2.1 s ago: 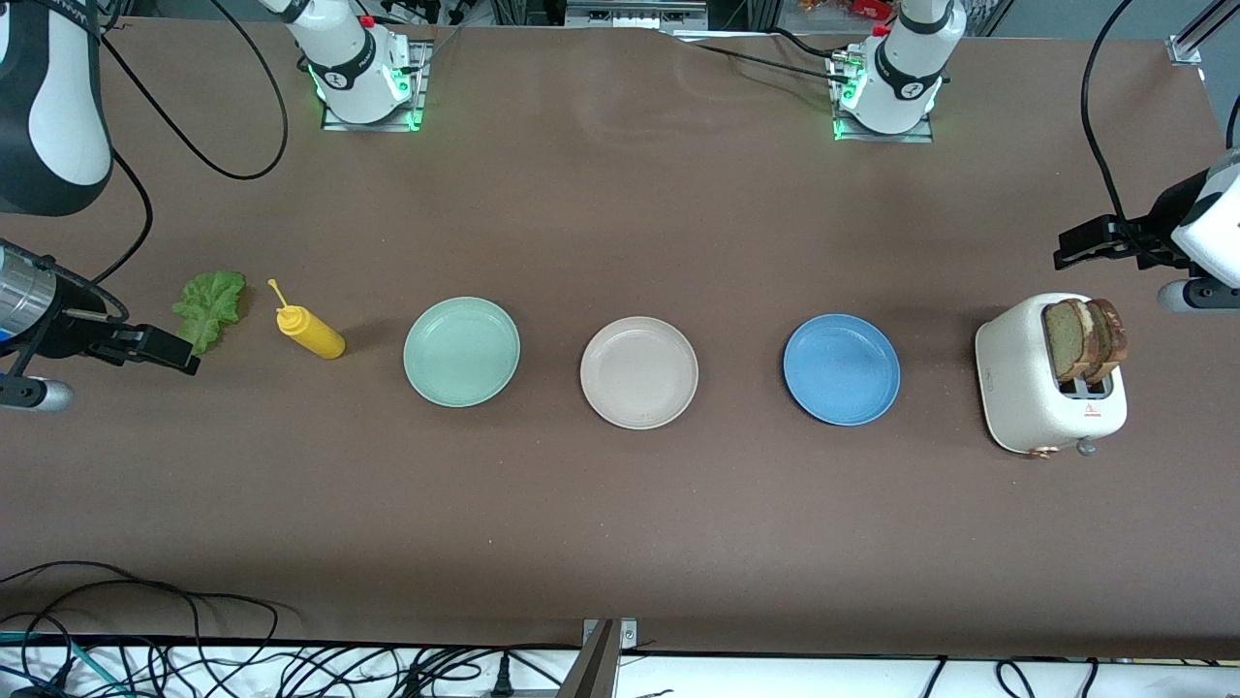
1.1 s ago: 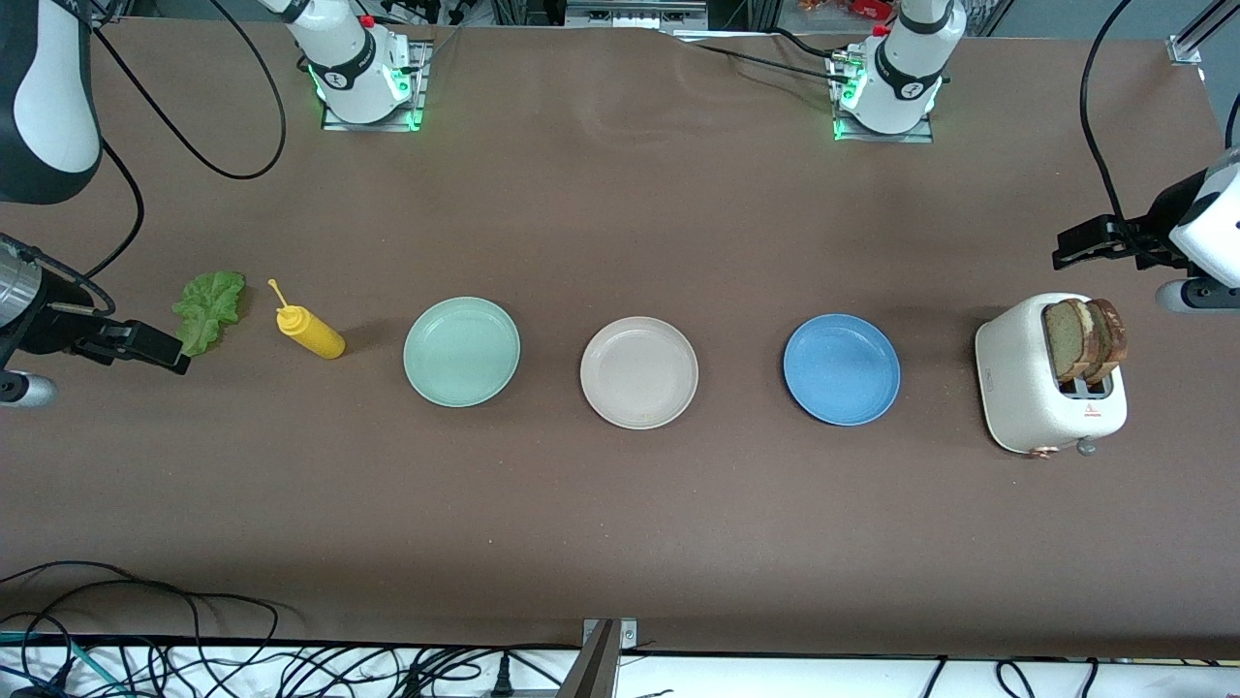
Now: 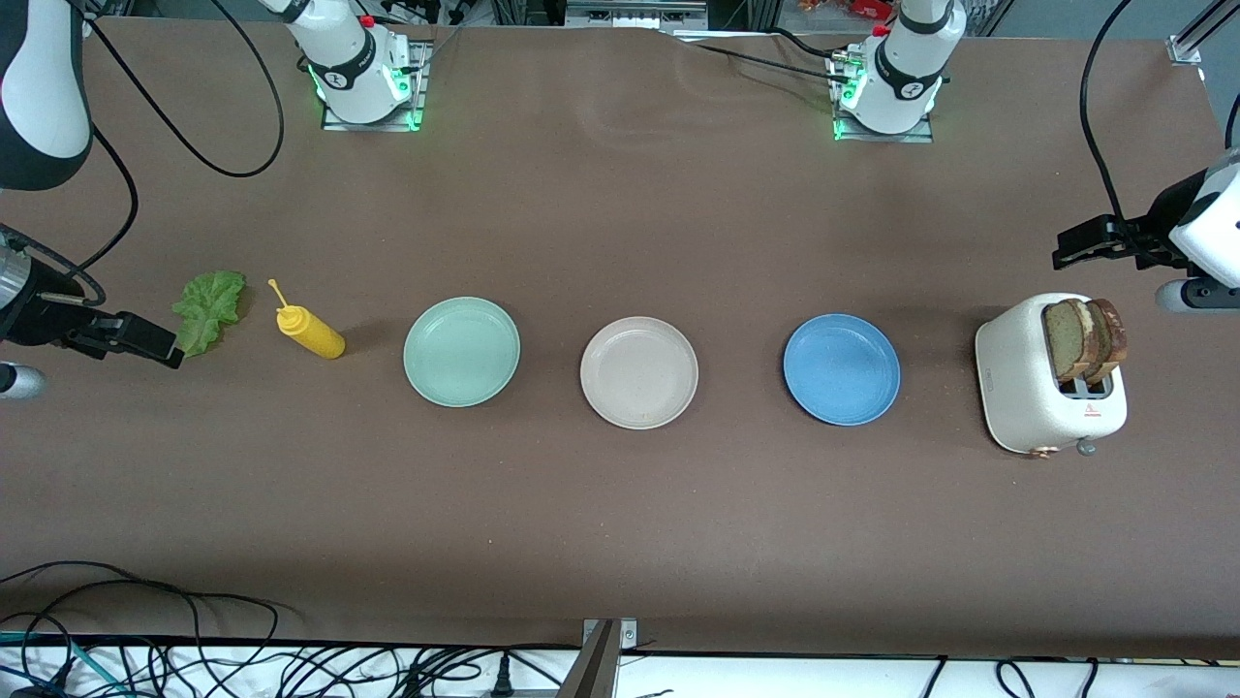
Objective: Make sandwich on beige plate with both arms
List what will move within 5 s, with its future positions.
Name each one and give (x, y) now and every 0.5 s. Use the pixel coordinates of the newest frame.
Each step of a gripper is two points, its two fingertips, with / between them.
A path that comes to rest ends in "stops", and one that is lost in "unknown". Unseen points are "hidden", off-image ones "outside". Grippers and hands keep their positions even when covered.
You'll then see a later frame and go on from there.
robot's left gripper: (1058, 260)/(1135, 260) (1058, 260)/(1135, 260) (1058, 260)/(1135, 260) (1057, 260)/(1134, 260) (1057, 260)/(1133, 261) (1037, 292)/(1109, 291) (1015, 331)/(1083, 331) (1047, 338)/(1117, 340) (1053, 343)/(1120, 345) (1044, 340)/(1110, 342) (1037, 343)/(1093, 345)

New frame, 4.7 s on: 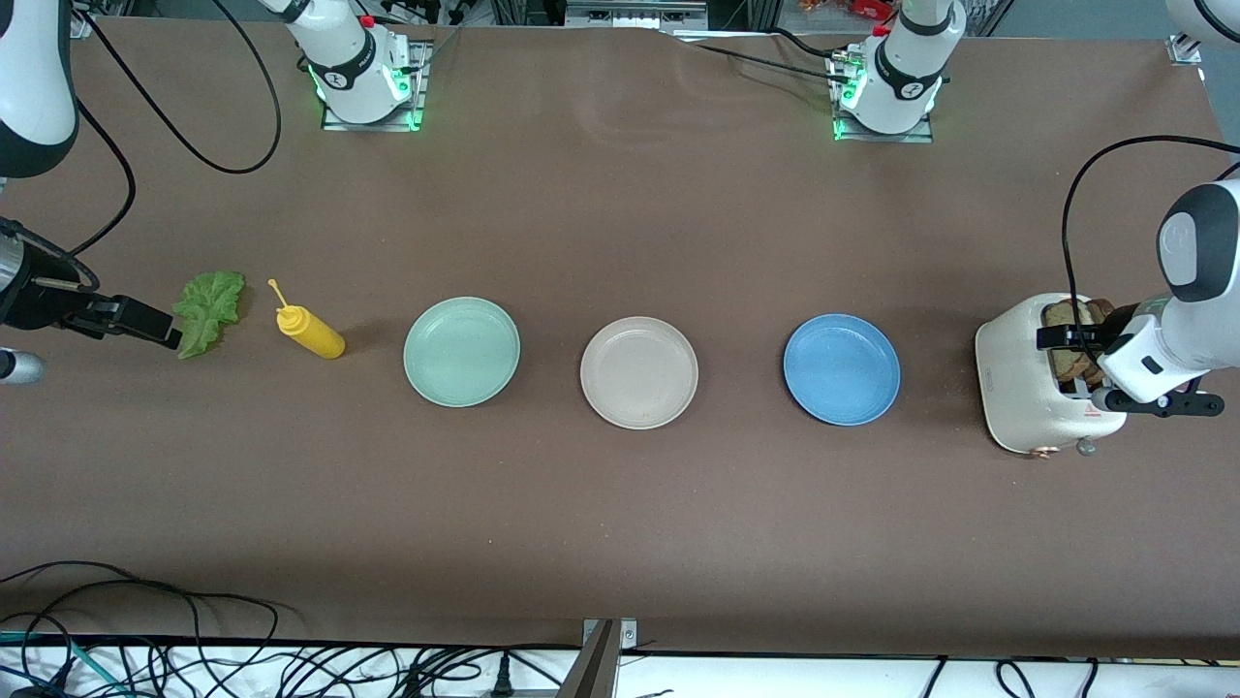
light brown bread slice: (1068, 341) (1068, 341) (1068, 341) (1081, 343) (1051, 342) (927, 347) (779, 354) (652, 362) (642, 370) (637, 377) (640, 381)
robot's left gripper: (1042, 342)/(1105, 344) (1036, 340)/(1078, 342) (1056, 339)/(1066, 341) (1078, 338)/(1086, 340) (1091, 333)/(1099, 336) (890, 330)/(896, 331) (723, 341)/(728, 342) (664, 364)/(668, 365) (654, 368)/(657, 370) (645, 377)/(649, 379) (646, 377)/(668, 392)
robot's right gripper: (105, 332)/(172, 341) (105, 333)/(173, 342) (105, 333)/(173, 342) (105, 333)/(173, 342) (105, 333)/(172, 342) (105, 333)/(172, 342) (101, 332)/(168, 342) (69, 336)/(132, 350) (57, 345)/(116, 363) (78, 351)/(134, 368) (135, 352)/(185, 367)

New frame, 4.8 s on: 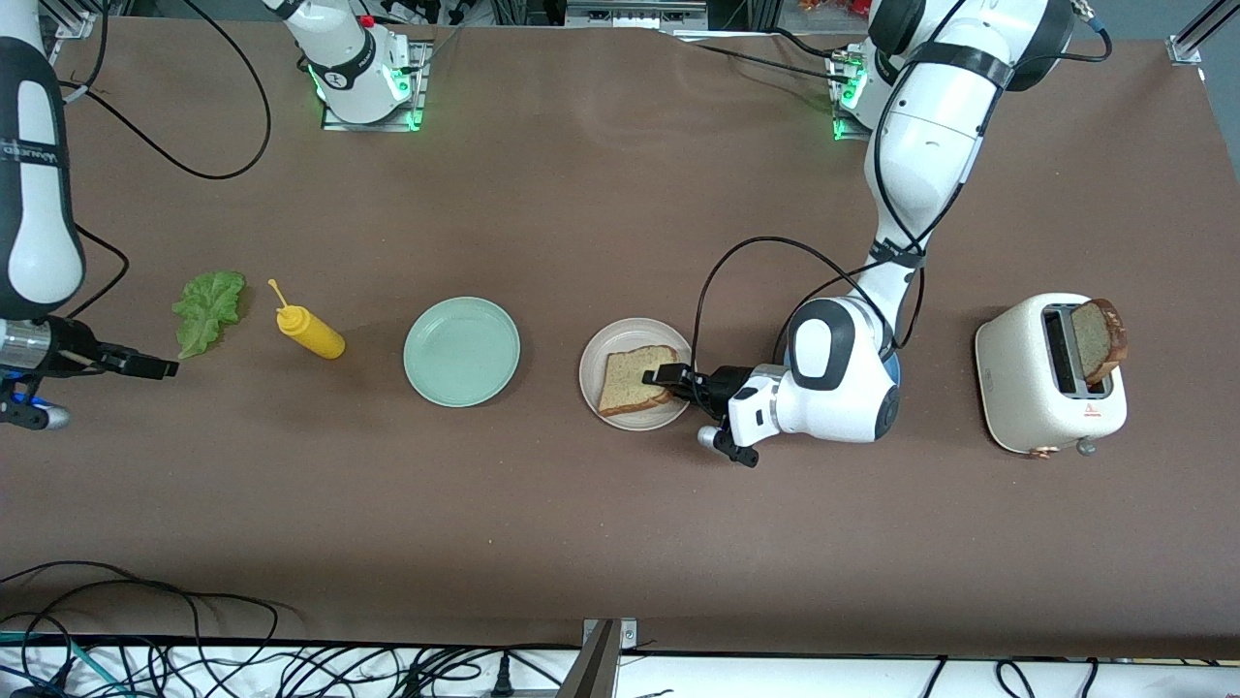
green lettuce leaf: (207, 310) (207, 310) (207, 310) (207, 310) (207, 310) (207, 310) (207, 307) (198, 302) (151, 315) (131, 334) (157, 352)
robot's left gripper: (644, 376)/(660, 387) (678, 399)/(708, 418) (777, 422)/(820, 438) (926, 419)/(986, 429) (1054, 394)/(1124, 404) (1105, 370)/(1178, 381) stops
robot's right gripper: (120, 353)/(171, 368) (157, 357)/(206, 371) (177, 347)/(223, 361) (180, 331)/(228, 343) (174, 317)/(225, 326) (164, 310)/(217, 319) (175, 309)/(222, 316) (195, 313)/(202, 314) (133, 324)/(134, 324) (98, 334)/(99, 335) (126, 351)/(127, 351)

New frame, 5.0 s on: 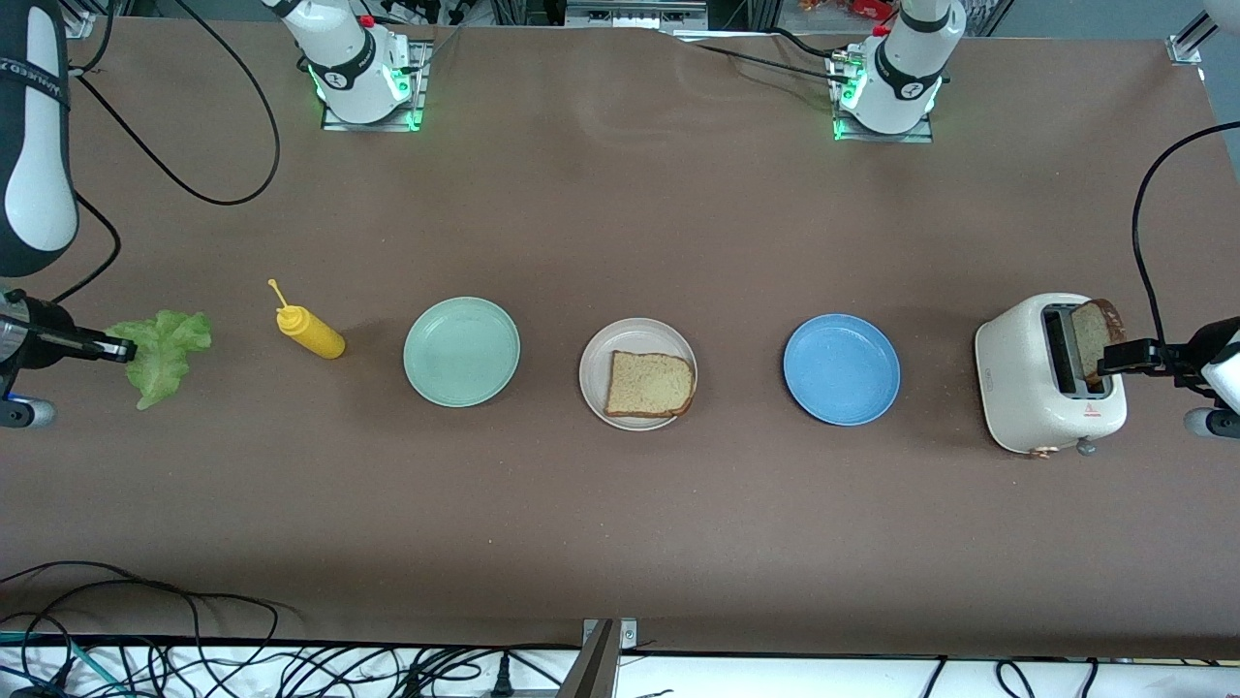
green lettuce leaf: (159, 353) (227, 361) (316, 372) (438, 387) (560, 402) (638, 404) (641, 385) stops
robot's right gripper: (129, 352)/(130, 352) (212, 363)/(213, 363) (274, 363)/(275, 363) (448, 397)/(449, 398) (577, 405)/(577, 406) (617, 403)/(617, 404) (617, 381)/(617, 382) (629, 370)/(629, 371) (628, 366)/(629, 375) (621, 349)/(625, 394) (529, 354)/(545, 408)

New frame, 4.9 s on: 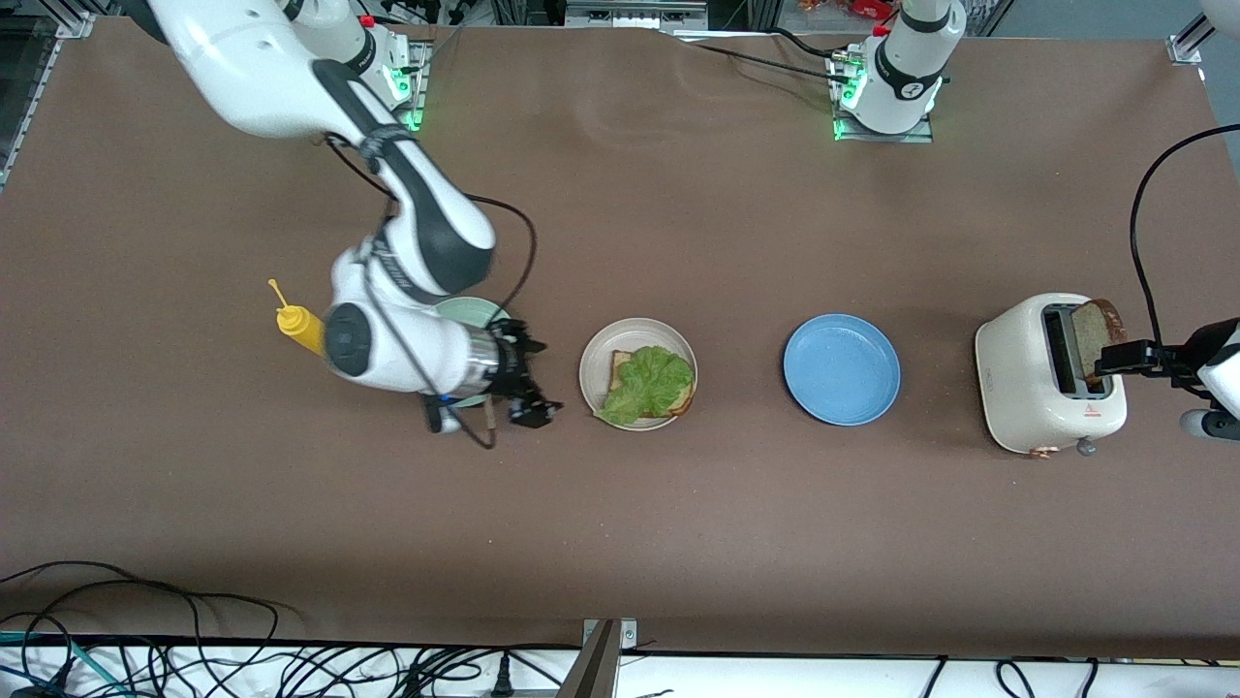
robot's left gripper: (1100, 368)/(1171, 378) (1100, 368)/(1171, 378) (1100, 368)/(1171, 378) (1098, 369)/(1166, 377) (1102, 377)/(1170, 383) (1099, 364)/(1165, 368) (1086, 362)/(1150, 366) stops
robot's right gripper: (547, 350)/(561, 404) (385, 393)/(412, 443) (277, 421)/(316, 451) (184, 435)/(215, 447) (134, 431)/(149, 429) (130, 411)/(147, 401) (124, 405)/(143, 389) (135, 394)/(152, 375) (143, 388)/(159, 363) (176, 395)/(170, 362) (197, 414)/(181, 382)

